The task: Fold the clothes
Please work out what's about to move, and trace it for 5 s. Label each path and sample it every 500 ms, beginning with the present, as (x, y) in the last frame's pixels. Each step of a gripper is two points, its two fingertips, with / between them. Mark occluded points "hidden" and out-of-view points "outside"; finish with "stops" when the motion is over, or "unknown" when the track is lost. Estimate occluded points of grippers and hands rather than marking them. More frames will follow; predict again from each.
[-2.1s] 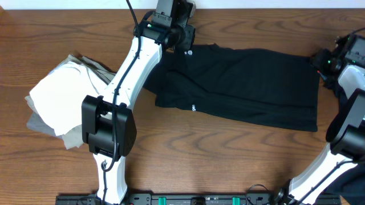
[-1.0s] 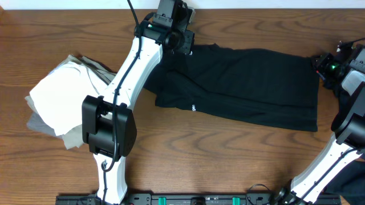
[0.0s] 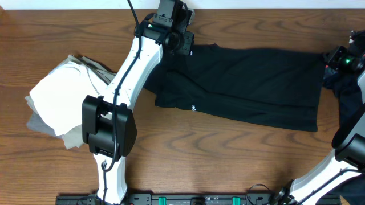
black t-shirt: (240, 84) (240, 84) (240, 85) (240, 85) (240, 85) (237, 87) (234, 91) (233, 95) stops
robot's left gripper: (184, 42)/(188, 43) (185, 44)/(195, 46) (182, 44)/(195, 46) (181, 46)/(191, 48) (187, 48)/(187, 48) (183, 33)/(184, 33) (175, 47)/(176, 47) (167, 62)/(168, 62) (167, 70)/(168, 70) (170, 62)/(172, 63) (169, 62)/(171, 63)
robot's right gripper: (326, 54)/(326, 54) (325, 56)/(325, 56) (324, 59)/(324, 59) (324, 59)/(324, 59) (324, 60)/(324, 60) (324, 64)/(324, 64) (323, 75)/(323, 75) (321, 85)/(321, 85) (322, 84)/(322, 84) (326, 78)/(326, 78) (319, 91)/(319, 92)

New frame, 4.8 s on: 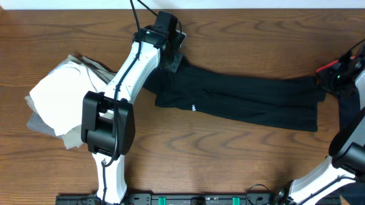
black t-shirt: (233, 96) (233, 96) (233, 96) (233, 96) (233, 96) (232, 97) (232, 99) (248, 99) (229, 96) (219, 94) (217, 94)
robot's left gripper: (169, 63)/(171, 64) (167, 58)/(174, 61) (145, 54)/(161, 57) (143, 56)/(160, 59) (143, 57)/(159, 60) (143, 57)/(159, 60) (143, 56)/(160, 60) (143, 56)/(160, 60) (140, 51)/(158, 55) (134, 45)/(154, 49) (133, 48)/(154, 52)
robot's right gripper: (323, 87)/(323, 87) (314, 87)/(325, 94) (318, 93)/(327, 102) (311, 97)/(324, 107) (302, 104)/(308, 108) (306, 110)/(308, 112) (312, 116)/(312, 116) (332, 105)/(332, 105) (286, 89)/(286, 89) (230, 81)/(240, 83) (263, 80)/(263, 80)

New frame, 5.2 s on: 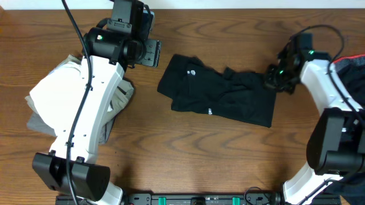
robot's left gripper: (133, 48)/(154, 52) (133, 48)/(154, 52) (133, 48)/(154, 53) (133, 48)/(154, 53) (133, 54)/(154, 58) (142, 71)/(162, 74) (143, 70)/(162, 74) (144, 70)/(163, 73) (145, 72)/(164, 75) (148, 73)/(167, 74) (164, 79)/(183, 79)
robot's right gripper: (265, 87)/(265, 87) (218, 100)/(218, 100) (262, 81)/(262, 81) (239, 61)/(239, 61) (241, 59)/(241, 59) (224, 95)/(231, 96) (227, 112)/(227, 112) (224, 99)/(231, 100) (241, 100)/(241, 100) (205, 81)/(205, 81) (252, 72)/(260, 74)

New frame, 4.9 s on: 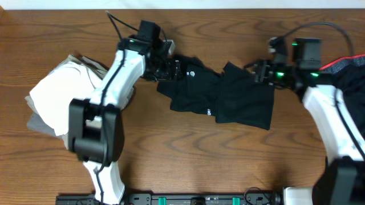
black t-shirt: (218, 94) (218, 94) (219, 94) (219, 94) (219, 94) (220, 94) (221, 94) (222, 95) (222, 95) (222, 95) (225, 95)
robot's left gripper: (163, 76)/(181, 77) (175, 83)/(192, 83) (177, 84)/(191, 81) (158, 71)/(174, 69) (166, 81)/(181, 78) (177, 84)/(190, 82) (183, 83)/(194, 82) (184, 85)/(199, 84) (165, 75)/(182, 73) (172, 78)/(187, 75) (182, 82)/(197, 79)
robot's right gripper: (246, 68)/(254, 70) (257, 84)/(265, 85) (258, 84)/(266, 85) (257, 85)/(266, 86) stops

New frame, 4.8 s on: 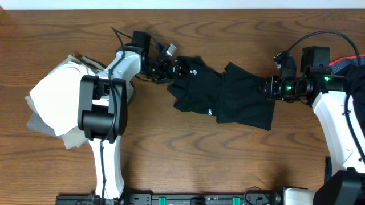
black t-shirt: (222, 95) (230, 97) (233, 97) (236, 98) (238, 99) (220, 93) (222, 92) (226, 94) (231, 95) stops
robot's left gripper: (176, 79)/(191, 76) (185, 82)/(200, 80) (190, 80)/(201, 77) (195, 84)/(210, 84) (200, 85)/(202, 85) (180, 70)/(181, 70) (197, 73)/(198, 73) (226, 83)/(226, 83) (236, 73)/(239, 74) (234, 80)/(253, 87) (182, 62)/(201, 64)
robot's right gripper: (258, 88)/(264, 88) (258, 88)/(264, 88) (258, 88)/(264, 89) (258, 88)/(264, 89) (259, 89)/(264, 90) (259, 89)/(264, 90) (258, 89)/(264, 90) (268, 92)/(275, 93) (261, 101)/(267, 103) (257, 100)/(264, 102) (243, 93)/(244, 92)

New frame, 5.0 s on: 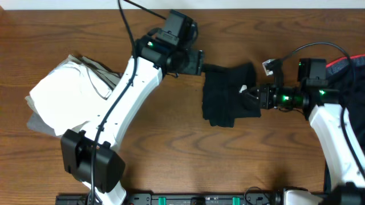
black t-shirt: (230, 94) (230, 95) (230, 95) (231, 96) (195, 70) (110, 73) (80, 88) (77, 91) stops
robot's left gripper: (182, 62)/(201, 64) (187, 75)/(205, 78) (192, 90)/(213, 92) (217, 97)/(219, 96) (197, 72)/(198, 71) (95, 70)/(97, 69) (47, 99)/(54, 91) (21, 106)/(43, 83) (53, 83)/(101, 92) (53, 99)/(99, 104) (53, 99)/(99, 104)
robot's right gripper: (243, 93)/(244, 92) (238, 101)/(241, 101) (251, 104)/(252, 105) (251, 105)/(252, 105) (245, 92)/(248, 92) (251, 70)/(254, 70) (251, 68)/(254, 68) (249, 63)/(255, 62) (248, 53)/(274, 40) (245, 80)/(272, 68) (244, 79)/(272, 67)

